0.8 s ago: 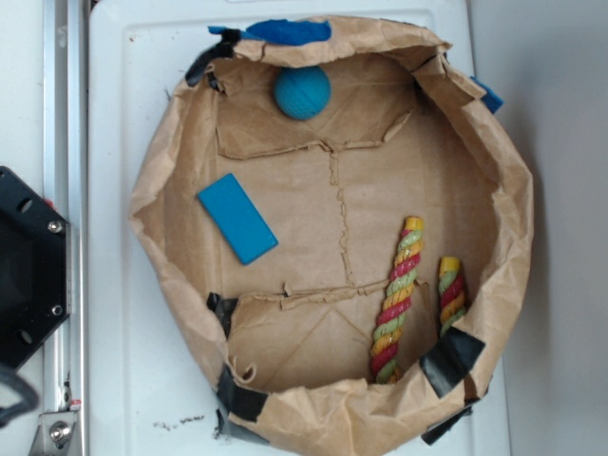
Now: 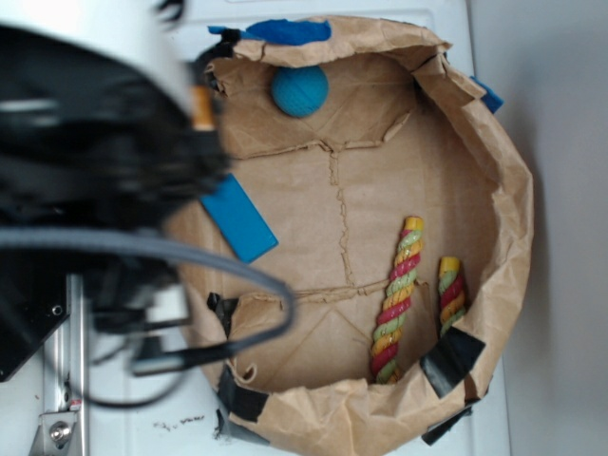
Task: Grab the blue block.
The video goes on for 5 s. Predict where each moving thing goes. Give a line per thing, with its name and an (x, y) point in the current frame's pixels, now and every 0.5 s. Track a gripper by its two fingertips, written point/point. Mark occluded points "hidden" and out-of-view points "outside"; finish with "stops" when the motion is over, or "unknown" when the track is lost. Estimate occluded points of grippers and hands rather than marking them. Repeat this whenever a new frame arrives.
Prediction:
blue rectangular block: (237, 219) hidden hidden hidden (237, 219) (237, 219) hidden hidden (224, 223) (257, 205) (310, 174)
robot's right gripper: (158, 167)/(167, 309) (306, 203)/(254, 311) (308, 200)/(256, 308) (332, 168)/(287, 249) (290, 186)/(239, 255) (268, 202)/(216, 268) (251, 225)/(198, 290) (257, 227)/(209, 289) (249, 226)/(215, 277) (303, 172)/(277, 233) (397, 121)/(402, 194)

